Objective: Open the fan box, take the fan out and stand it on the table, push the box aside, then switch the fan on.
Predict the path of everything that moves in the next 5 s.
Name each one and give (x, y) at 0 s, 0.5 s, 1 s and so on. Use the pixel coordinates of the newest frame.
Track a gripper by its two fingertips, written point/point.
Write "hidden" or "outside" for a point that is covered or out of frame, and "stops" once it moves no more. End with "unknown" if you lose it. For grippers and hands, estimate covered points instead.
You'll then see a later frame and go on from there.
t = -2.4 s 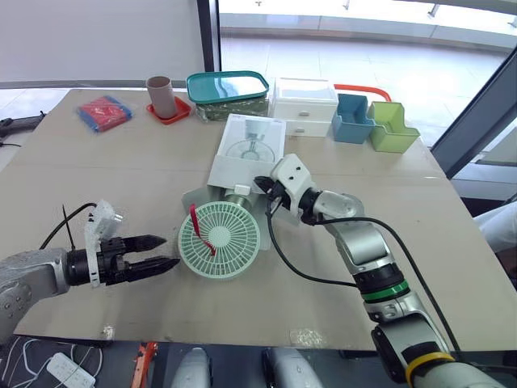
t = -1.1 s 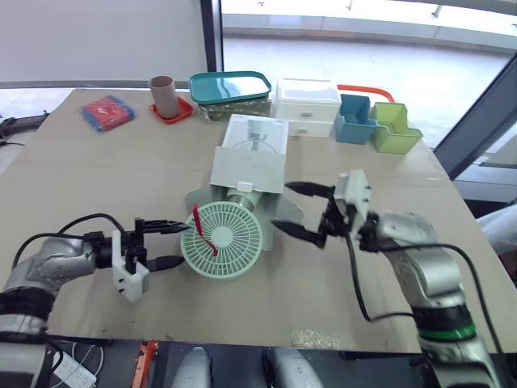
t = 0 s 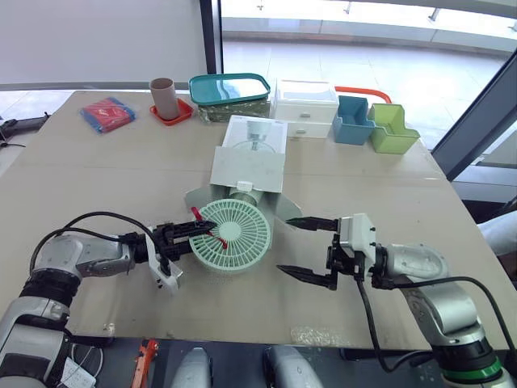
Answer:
mint green desk fan: (234, 225) (234, 233) (224, 213) (199, 171) (147, 142) (107, 134) (111, 141) (124, 136) (130, 132) (137, 128) (141, 127)
white cardboard fan box: (248, 172) (248, 173) (248, 174) (249, 166) (246, 159) stops
left gripper: (217, 225)/(212, 241) (214, 231)/(207, 250) (199, 201)/(203, 227) (159, 167)/(185, 187) (98, 150)/(139, 158) (58, 140)/(99, 144) (67, 138)/(101, 145) (84, 132)/(116, 139) (93, 127)/(123, 133) (101, 121)/(131, 128) (107, 118)/(136, 126)
right gripper: (285, 221)/(275, 266) (283, 216)/(274, 260) (285, 207)/(274, 249) (282, 204)/(271, 245) (273, 204)/(265, 244) (268, 204)/(260, 243) (271, 192)/(260, 229) (277, 176)/(262, 211) (278, 180)/(262, 215) (278, 185)/(263, 220) (279, 188)/(263, 223)

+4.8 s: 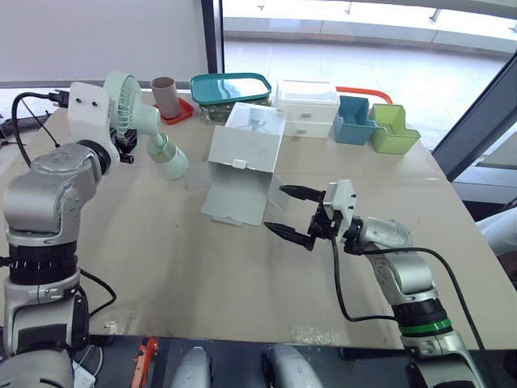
left gripper: (107, 118)/(135, 125) (108, 119)/(137, 127) (110, 120)/(139, 128) (112, 121)/(143, 130) (113, 123)/(153, 134) (112, 122)/(155, 133) (106, 120)/(149, 129) (101, 120)/(145, 127) (90, 115)/(136, 120) (99, 108)/(147, 112) (95, 95)/(144, 98)
right gripper: (279, 188)/(263, 222) (278, 188)/(263, 223) (278, 189)/(263, 224) (278, 189)/(263, 225) (278, 190)/(263, 225) (278, 191)/(263, 227) (277, 192)/(263, 228) (273, 196)/(259, 231) (274, 196)/(261, 233) (274, 200)/(260, 236) (274, 201)/(260, 236)

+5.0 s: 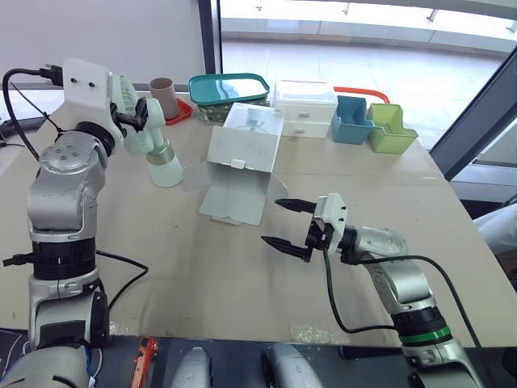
white cardboard fan box: (244, 158) (244, 158) (244, 158) (244, 158) (244, 158) (244, 158) (241, 160) (235, 167) (266, 174) (341, 188) (389, 196)
left gripper: (95, 95)/(144, 98) (90, 83)/(142, 82) (136, 123)/(177, 133) (182, 162)/(212, 183) (194, 183)/(219, 208) (199, 199)/(219, 227) (204, 208)/(222, 237) (209, 206)/(228, 234) (213, 205)/(233, 233) (216, 205)/(236, 234) (223, 215)/(239, 246)
right gripper: (274, 201)/(260, 236) (275, 201)/(262, 237) (281, 198)/(265, 232) (286, 194)/(269, 227) (285, 187)/(265, 211) (281, 179)/(260, 193) (278, 174)/(259, 181) (275, 173)/(266, 178) (309, 179)/(304, 183) (384, 205)/(378, 208) (428, 221)/(420, 224)

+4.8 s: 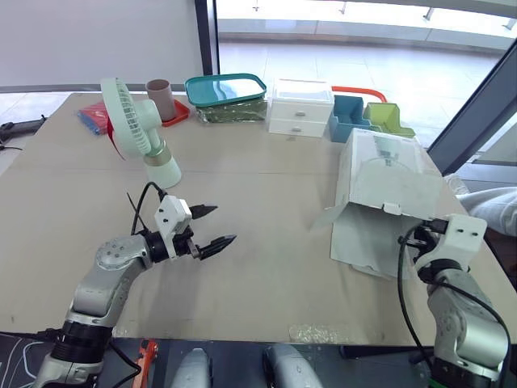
white cardboard fan box: (385, 195) (394, 197) stops
left gripper: (218, 207)/(237, 235) (231, 227)/(243, 261) (238, 232)/(248, 269) (240, 230)/(250, 266) (233, 221)/(246, 255) (204, 205)/(227, 230) (164, 186)/(196, 201) (142, 169)/(178, 176) (120, 151)/(159, 150) (108, 139)/(150, 134) (113, 136)/(154, 131)
right gripper: (424, 220)/(417, 223) (433, 222)/(424, 225) (439, 227)/(415, 231) (421, 248)/(385, 256) (365, 240)/(336, 263) (308, 210)/(288, 245) (287, 193)/(270, 229) (289, 192)/(272, 227) (290, 190)/(274, 225) stops

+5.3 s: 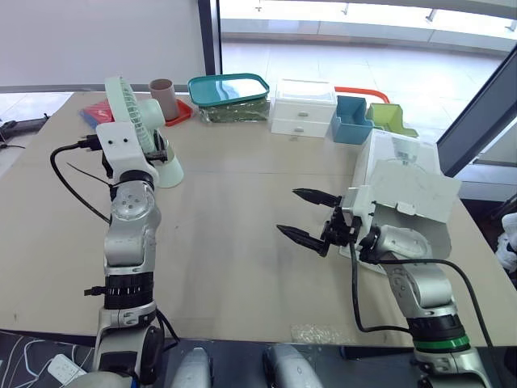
mint green desk fan: (143, 130) (142, 130) (142, 130) (148, 130) (203, 139) (243, 151) (253, 159) (259, 163) stops
left gripper: (115, 134)/(157, 129) (117, 130)/(149, 125) (118, 127)/(144, 123) (123, 127)/(149, 123) (176, 132)/(202, 136) (217, 140)/(241, 150) (227, 148)/(252, 159) (234, 151)/(258, 163) (236, 151)/(260, 164) (237, 151)/(261, 164) (232, 149)/(256, 164)
right gripper: (292, 190)/(276, 225) (293, 192)/(276, 227) (293, 194)/(276, 229) (293, 195)/(276, 230) (285, 192)/(266, 224) (279, 186)/(259, 210) (278, 180)/(261, 194) (277, 178)/(261, 187) stops

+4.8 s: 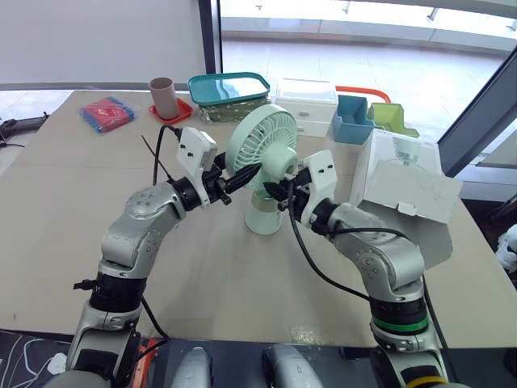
mint green desk fan: (262, 165) (264, 166) (265, 168) (264, 174) (249, 210) (244, 225) stops
left gripper: (238, 150)/(262, 163) (223, 148)/(247, 164) (208, 145)/(232, 165) (192, 156)/(213, 178) (198, 202)/(213, 229) (221, 238)/(225, 247) (233, 248)/(234, 253) (238, 252)/(238, 256) stops
right gripper: (273, 179)/(263, 183) (274, 181)/(265, 186) (276, 182)/(266, 188) (274, 188)/(266, 195) (257, 221)/(254, 232) (252, 231)/(248, 245) stops

